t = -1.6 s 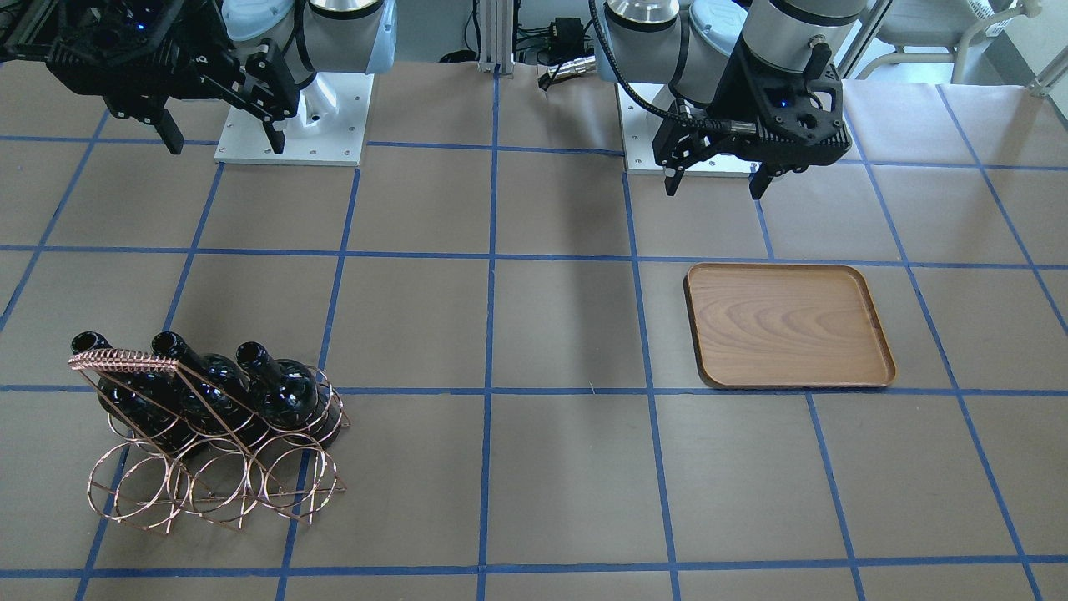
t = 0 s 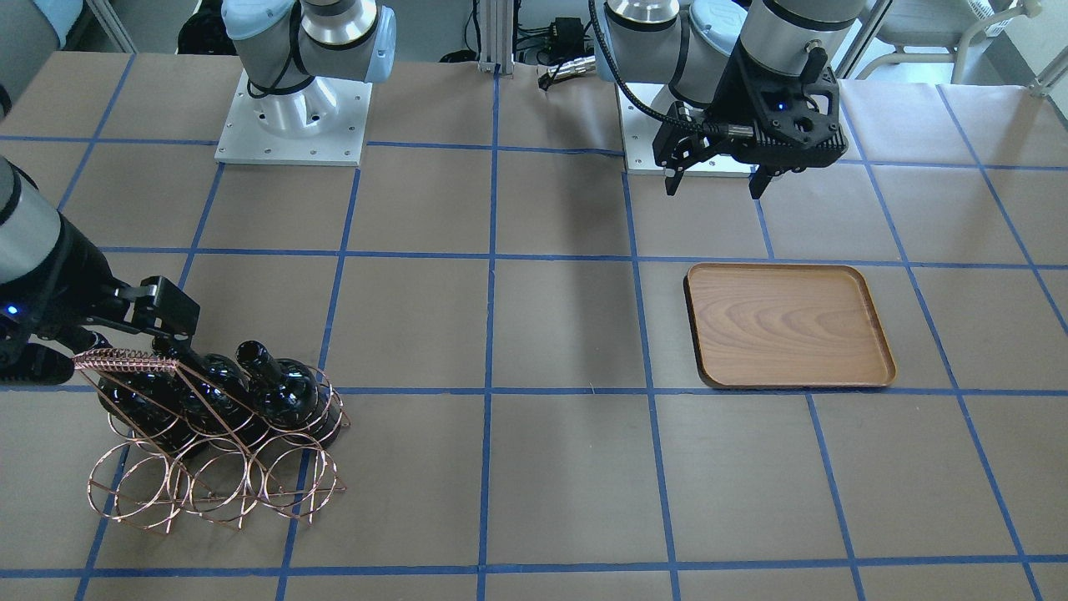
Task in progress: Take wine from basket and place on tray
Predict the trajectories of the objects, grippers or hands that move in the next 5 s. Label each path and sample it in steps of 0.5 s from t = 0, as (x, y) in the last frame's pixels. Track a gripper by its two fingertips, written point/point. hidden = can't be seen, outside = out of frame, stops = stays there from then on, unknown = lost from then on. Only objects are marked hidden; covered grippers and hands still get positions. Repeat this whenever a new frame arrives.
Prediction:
dark wine bottle: (214, 384) (214, 384) (214, 384) (212, 383) (209, 383) (252, 346) (309, 298) (377, 262) (483, 278) (549, 293) (556, 294)
robot's left gripper: (748, 194)/(672, 191) (745, 194)/(669, 190) (744, 193)/(669, 190) (743, 192)/(667, 189) (743, 192)/(668, 189) (746, 191)/(670, 188) (775, 193)/(700, 193) (793, 197)/(717, 199) (820, 203)/(746, 209) stops
robot's right gripper: (180, 333)/(84, 332) (208, 361)/(120, 359) (211, 356)/(142, 355) (202, 350)/(150, 350) (190, 349)/(159, 349) (156, 285)/(121, 285) (209, 191)/(175, 190) (377, 198)/(348, 195) (499, 224)/(473, 219) (570, 243)/(546, 236) (582, 241)/(551, 231)

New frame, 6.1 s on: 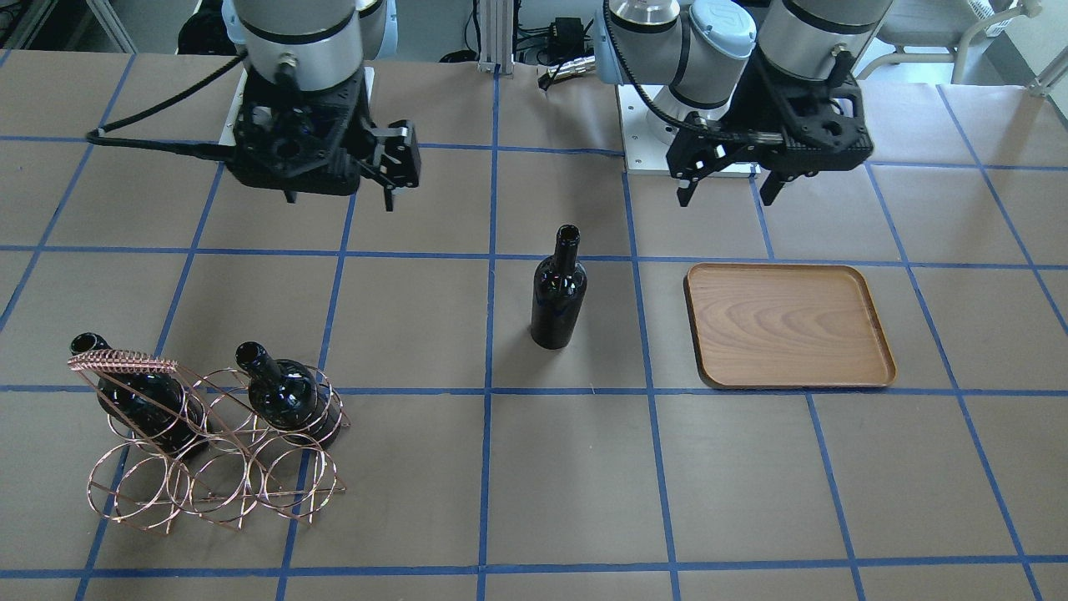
dark wine bottle: (559, 294) (559, 294) (559, 294) (559, 294) (559, 294) (557, 295) (556, 295) (554, 296) (553, 296) (551, 296) (609, 300)
robot's left gripper: (762, 201)/(687, 202) (670, 213)/(594, 208) (624, 244)/(553, 237) (594, 256)/(538, 248) (593, 262)/(548, 255) (581, 262)/(558, 259) (579, 262)/(557, 259) (577, 263)/(552, 259) (597, 260)/(530, 249) (579, 258)/(532, 249) (571, 253)/(547, 249)
robot's right gripper: (393, 204)/(304, 195) (315, 191)/(219, 189) stops

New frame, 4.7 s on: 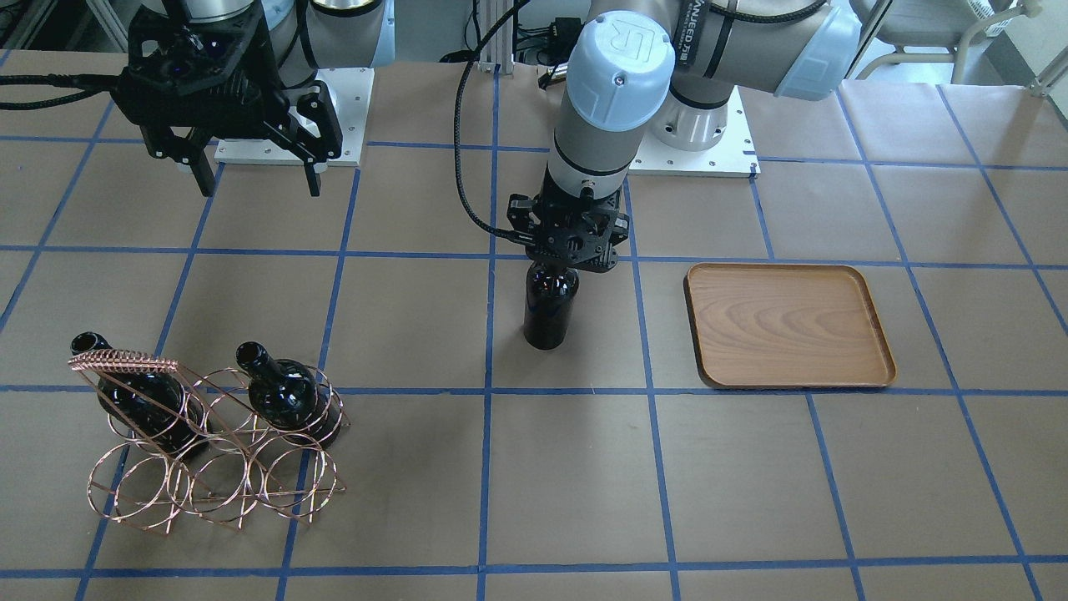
dark wine bottle: (551, 296) (641, 303) (732, 310) (809, 313) (816, 301) (824, 288) stops
robot's left gripper: (576, 257)/(536, 249) (579, 253)/(555, 248) (711, 257)/(683, 253) (863, 265)/(835, 262) (880, 248)/(855, 244) (876, 245)/(853, 241) (871, 248)/(849, 244) (877, 248)/(845, 242) (904, 228)/(837, 219) (847, 204)/(774, 203) (751, 182)/(674, 174)

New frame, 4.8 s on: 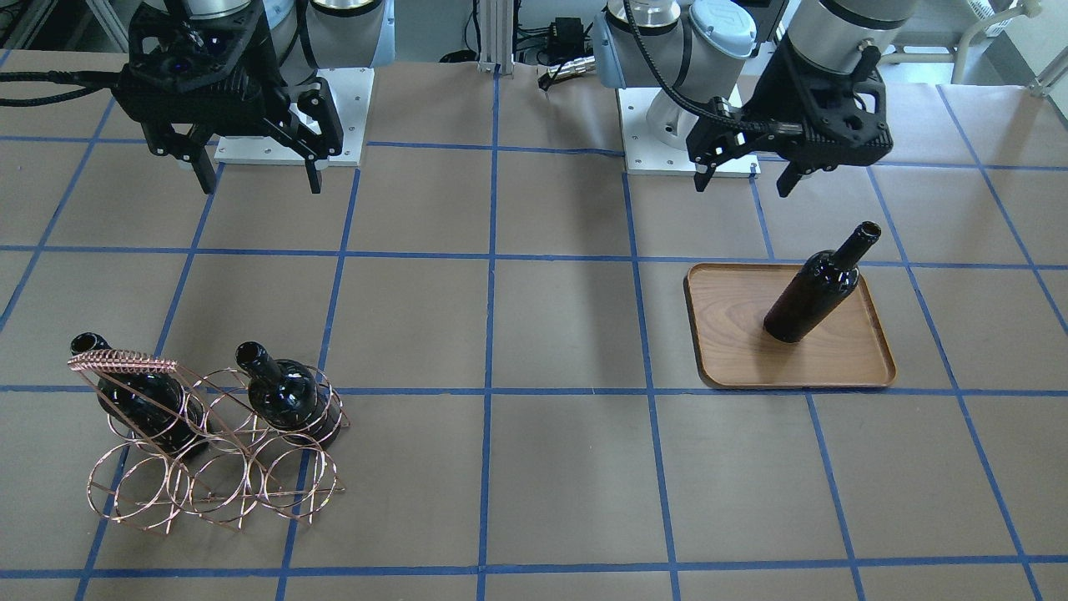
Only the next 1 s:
robot's left gripper: (778, 192)/(702, 187) (730, 172)/(652, 163) (739, 165)/(662, 158)
robot's right gripper: (314, 188)/(217, 187) (320, 184)/(223, 183) (331, 176)/(237, 178)

